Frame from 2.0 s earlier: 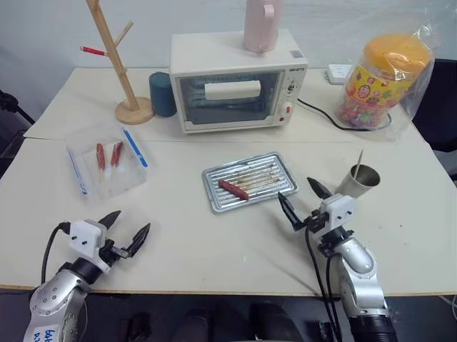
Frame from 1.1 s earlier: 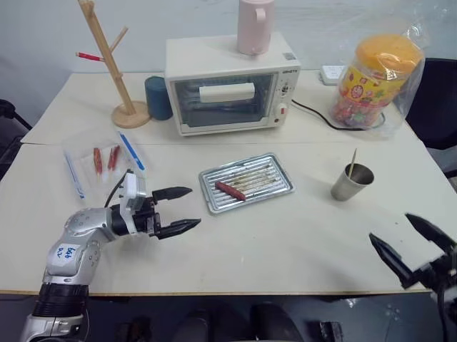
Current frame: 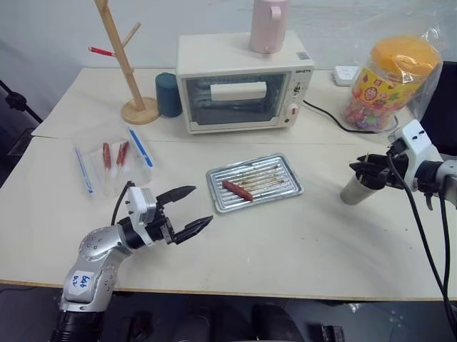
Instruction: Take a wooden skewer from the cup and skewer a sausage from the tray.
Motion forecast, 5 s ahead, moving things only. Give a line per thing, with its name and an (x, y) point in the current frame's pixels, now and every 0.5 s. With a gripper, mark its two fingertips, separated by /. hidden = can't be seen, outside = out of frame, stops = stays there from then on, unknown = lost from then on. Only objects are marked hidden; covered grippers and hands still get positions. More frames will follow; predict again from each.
wooden skewer: (363, 175) (390, 146) (308, 151) (258, 153) (252, 154) (221, 164) (158, 204) (151, 204) (153, 203) stops
left gripper: (196, 187)/(213, 216) (197, 185)/(214, 213) (223, 165)/(242, 197) (240, 152)/(258, 183) (241, 155)/(250, 171) (218, 162)/(221, 166) (157, 202)/(159, 205) (150, 201)/(152, 204) (153, 200)/(155, 203) stops
right gripper: (349, 165)/(356, 158) (388, 123)/(391, 119) (318, 118)/(320, 115) (275, 117)/(278, 115) (274, 127)/(276, 125) (294, 143)/(297, 140) (310, 225)/(322, 204) (251, 207)/(266, 181) (227, 195)/(240, 173) (222, 195)/(233, 177) (223, 194)/(229, 182)

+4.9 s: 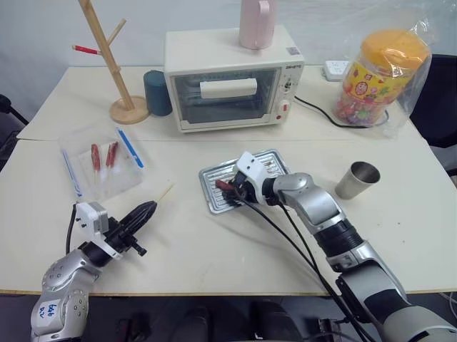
wooden skewer: (155, 204) (155, 203) (156, 201) (158, 200) (158, 200) (158, 200) (158, 200) (158, 200) (165, 209) (202, 217) (209, 221)
red sausage: (231, 189) (230, 189) (228, 189) (228, 188) (227, 189) (226, 190) (226, 190) (226, 190) (243, 187) (255, 210) (260, 214)
left gripper: (155, 201)/(157, 204) (155, 200)/(157, 203) (156, 198)/(158, 201) (158, 197)/(160, 200) (158, 197)/(160, 200) (158, 198)/(160, 201) (158, 198)/(160, 201) (158, 198)/(160, 201) (167, 205)/(169, 209) (202, 213)/(203, 218) (208, 217)/(209, 222)
right gripper: (223, 194)/(229, 182) (222, 193)/(229, 183) (225, 193)/(229, 182) (219, 191)/(225, 177) (220, 194)/(226, 180) (221, 194)/(226, 183) (221, 194)/(226, 184) (221, 194)/(226, 184) (241, 192)/(243, 182) (255, 216)/(254, 205) (261, 220)/(260, 209)

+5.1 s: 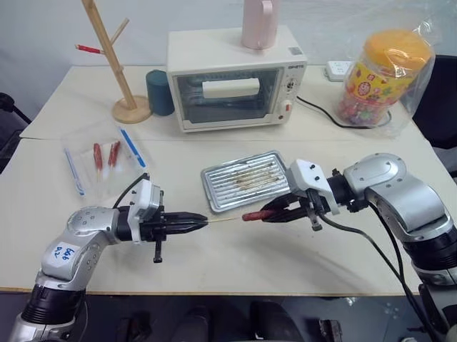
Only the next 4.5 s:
wooden skewer: (208, 222) (208, 222) (210, 219) (210, 218) (210, 219) (211, 219) (215, 217) (217, 215) (184, 198) (89, 148)
red sausage: (261, 214) (266, 211) (263, 211) (261, 210) (261, 211) (259, 212) (249, 212) (240, 211) (206, 188) (95, 122)
left gripper: (208, 218)/(208, 223) (208, 218)/(208, 223) (209, 216)/(210, 221) (209, 215)/(209, 220) (208, 215)/(209, 220) (208, 217)/(209, 222) (213, 215)/(214, 220) (215, 213)/(216, 218) (182, 197)/(184, 200) (87, 150)/(91, 150)
right gripper: (262, 220)/(261, 209) (266, 217)/(264, 207) (262, 217)/(261, 207) (260, 217)/(259, 206) (259, 217)/(259, 207) (258, 219)/(258, 208) (249, 218)/(248, 208) (243, 217)/(242, 204) (259, 210)/(262, 185) (291, 197)/(312, 162)

